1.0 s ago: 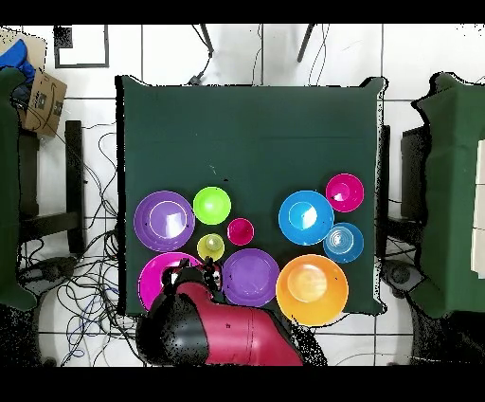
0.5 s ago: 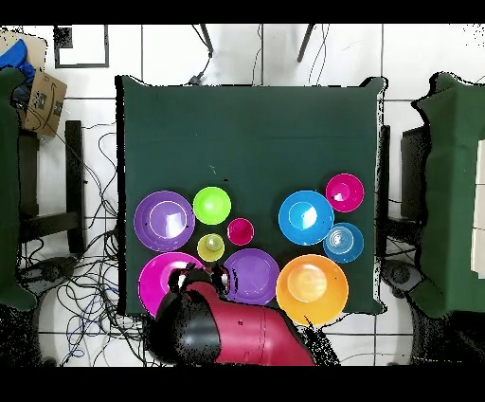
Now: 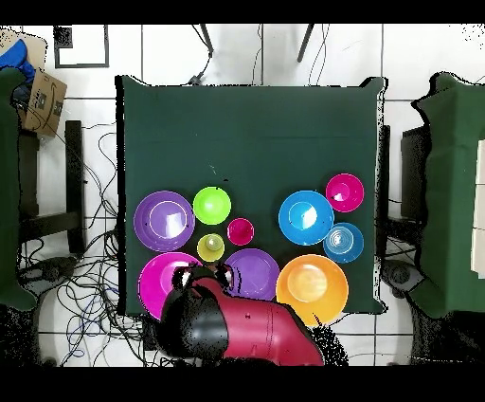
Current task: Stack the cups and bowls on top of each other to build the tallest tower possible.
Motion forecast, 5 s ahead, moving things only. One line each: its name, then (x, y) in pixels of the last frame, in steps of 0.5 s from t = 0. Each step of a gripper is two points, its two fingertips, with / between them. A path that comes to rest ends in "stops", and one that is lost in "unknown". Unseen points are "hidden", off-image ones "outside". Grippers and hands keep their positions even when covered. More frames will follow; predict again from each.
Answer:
gripper: (199, 262)/(216, 262) (200, 261)/(217, 261) (216, 265)/(232, 263) (223, 269)/(239, 267) (225, 267)/(241, 265) (226, 261)/(242, 259) (231, 245)/(247, 243) (229, 231)/(245, 228) (224, 225)/(240, 222) (236, 225)/(251, 222) (247, 225)/(262, 222)

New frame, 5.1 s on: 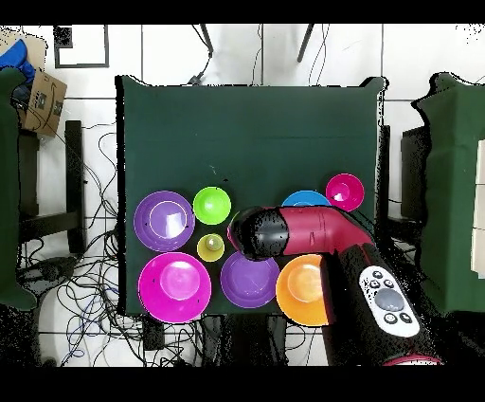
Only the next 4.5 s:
gripper: (249, 226)/(265, 223) (255, 231)/(270, 228) (253, 232)/(268, 229) (250, 229)/(264, 225) (253, 223)/(267, 220) (258, 220)/(272, 216) (260, 218)/(274, 214) (277, 217)/(292, 214) (290, 222)/(304, 219) (287, 237)/(301, 234)

